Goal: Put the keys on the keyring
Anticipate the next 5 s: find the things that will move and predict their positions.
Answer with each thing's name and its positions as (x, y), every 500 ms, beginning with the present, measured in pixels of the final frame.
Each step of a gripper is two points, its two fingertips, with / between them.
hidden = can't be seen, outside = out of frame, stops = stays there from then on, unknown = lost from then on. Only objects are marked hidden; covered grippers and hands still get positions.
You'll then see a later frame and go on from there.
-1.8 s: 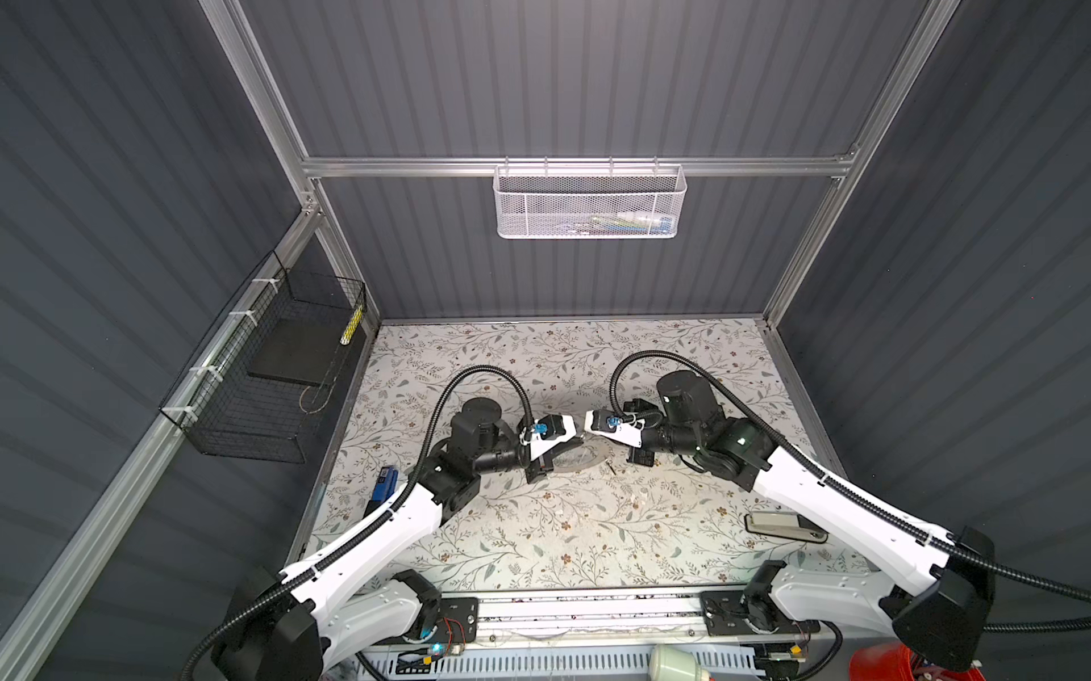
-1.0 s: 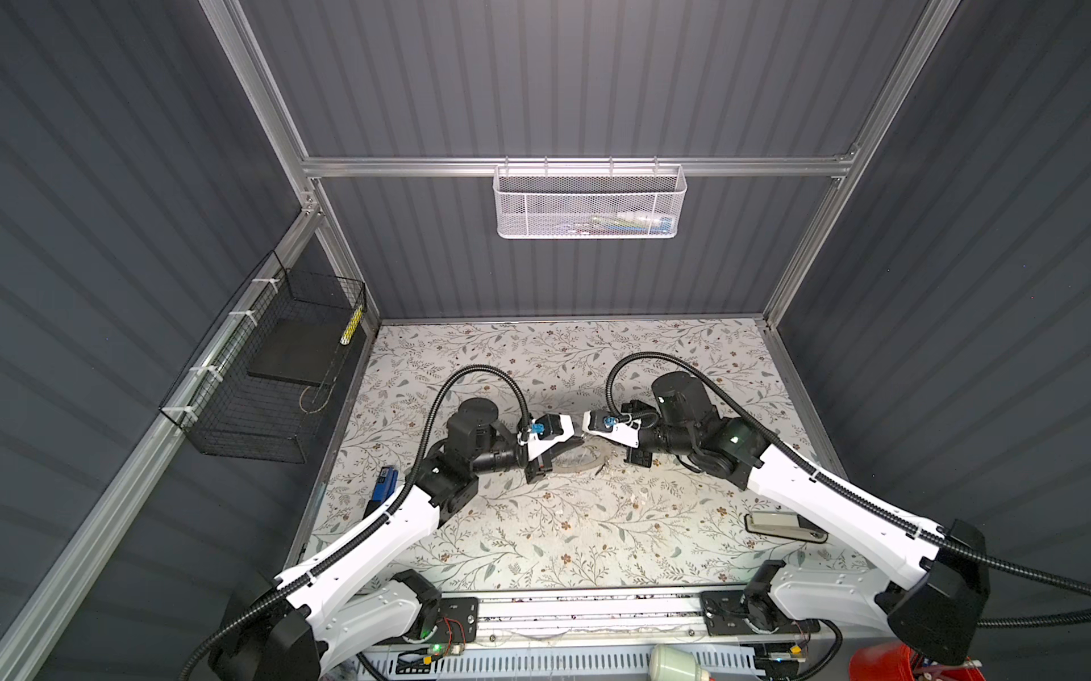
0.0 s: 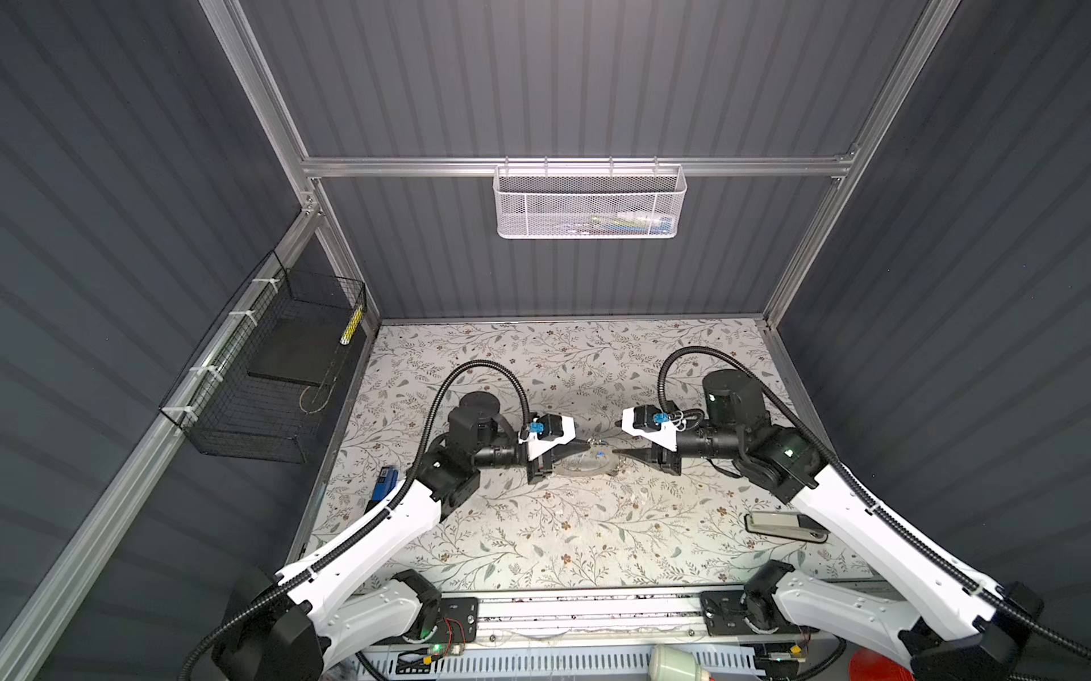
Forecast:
large flat metal keyring: (588, 460) (591, 465) (594, 465) (596, 467) (597, 470) (600, 471) (604, 469) (606, 465) (609, 456) (598, 434) (607, 427)
key with black tag: (614, 472) (620, 489) (621, 494) hidden hidden hidden (624, 495) (614, 495) (589, 495) (585, 463) (605, 462)
key with blue tag: hidden hidden hidden hidden hidden hidden hidden hidden (619, 441) (617, 421) (617, 416)
robot's left gripper: (588, 445)/(588, 446) (594, 450)/(594, 450) (594, 452)/(594, 452) (595, 452)/(595, 453) (594, 435)/(594, 456) (605, 433)/(606, 445) (602, 430)/(603, 438) (605, 434)/(605, 435) (609, 432)/(609, 432) (609, 406)/(609, 406) (612, 397)/(612, 397)
robot's right gripper: (614, 451)/(616, 425) (605, 454)/(605, 434) (602, 451)/(601, 438) (603, 451)/(602, 448) (604, 444)/(604, 443) (607, 442)/(607, 441) (608, 441)/(608, 440) (611, 438)/(611, 437) (621, 434)/(626, 416) (624, 439)/(632, 416) (612, 417)/(623, 398)

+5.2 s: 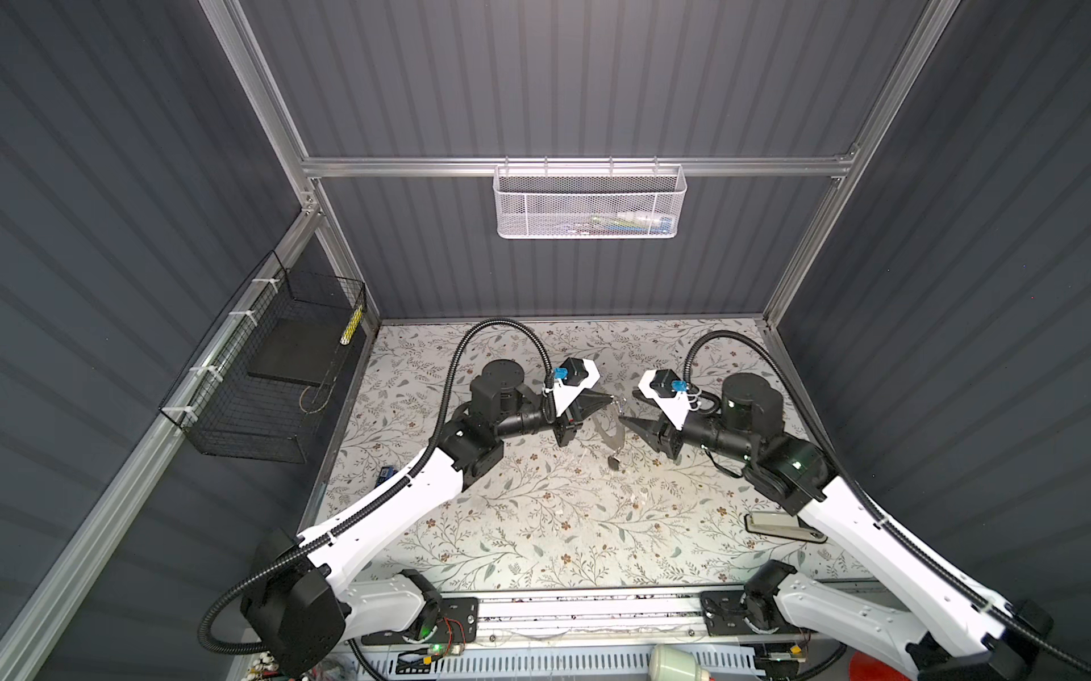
large flat metal keyring: (610, 424) (605, 429) (606, 424) (607, 420) (606, 416) (603, 414) (607, 426) (593, 433) (587, 438) (592, 438) (605, 429)
key with black tag: (614, 461) (588, 480) (598, 470) (608, 460) (612, 459) (609, 470) (599, 472) (586, 481) (576, 486) (564, 484) (583, 468)
key with blue tag: (617, 414) (617, 412) (618, 404) (620, 396) (620, 392) hidden hidden hidden hidden hidden hidden
robot's right gripper: (620, 417)/(633, 394) (622, 427)/(635, 405) (609, 411)/(626, 389) (616, 395)/(635, 379) (614, 396)/(624, 386) (619, 395)/(619, 394) (617, 398)/(617, 398) (606, 407)/(607, 407) (611, 417)/(618, 404) (632, 431)/(641, 407) (621, 415)/(624, 404)

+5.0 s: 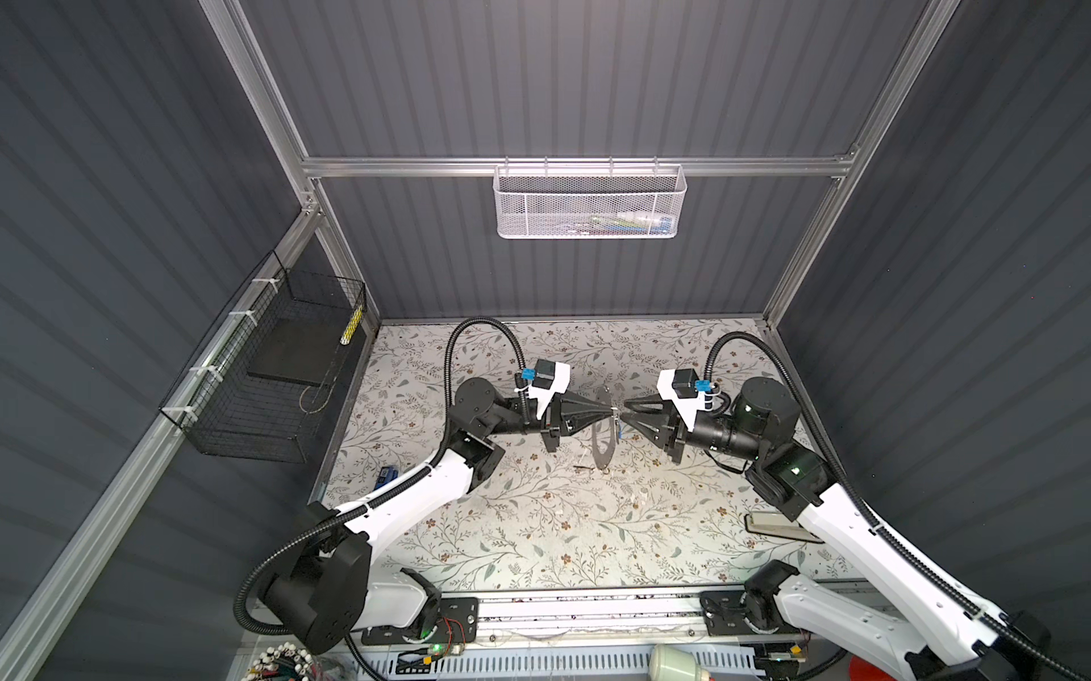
large flat metal keyring: (605, 429) (609, 442) (603, 437) (610, 441) (613, 445) (615, 449) (629, 448) (617, 419) (612, 424) (615, 424) (622, 426)
key with black tag: (583, 468) (611, 501) (596, 486) (599, 487) (606, 490) (612, 494) (632, 497) (620, 463) (604, 480) (610, 481) (639, 475)
robot's right gripper: (621, 415)/(624, 404) (618, 419)/(620, 409) (614, 416)/(614, 416) (622, 417)/(622, 417) (621, 425)/(621, 425) (620, 425)/(620, 425) (635, 428)/(643, 405) (632, 425)/(643, 403) (617, 418)/(627, 397) stops

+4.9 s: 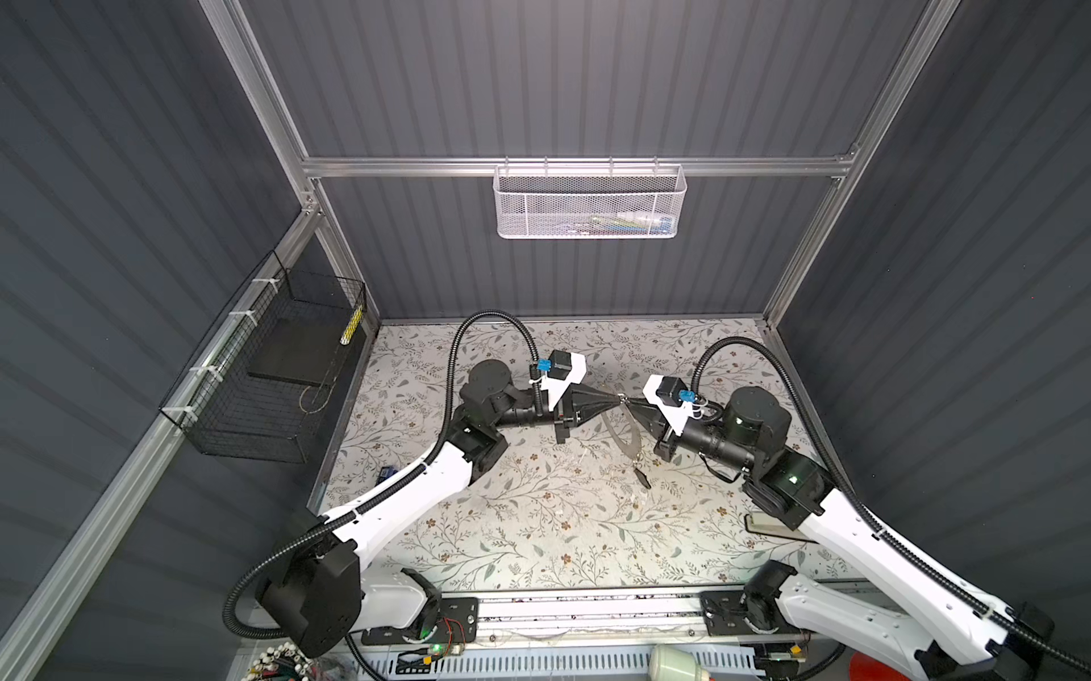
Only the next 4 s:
large flat metal keyring: (622, 426) (619, 429) (592, 427) (560, 424) (560, 430) (586, 439) (595, 439) stops
key with black tag: (641, 477) (623, 468) (584, 466) (542, 466) (532, 463) (551, 458) stops
robot's left gripper: (620, 401)/(620, 401) (619, 405)/(619, 405) (601, 394)/(608, 414) (507, 358)/(541, 384) (489, 376)/(526, 394) (506, 390)/(540, 409) (478, 388)/(518, 402) (437, 421)/(477, 425) (427, 414)/(467, 414)
robot's right gripper: (622, 403)/(623, 401) (628, 404)/(629, 403) (614, 402)/(615, 400) (565, 407)/(566, 405) (586, 417)/(587, 416) (636, 453)/(637, 452) (671, 440)/(700, 421) (700, 424)/(740, 419) (695, 415)/(732, 410)

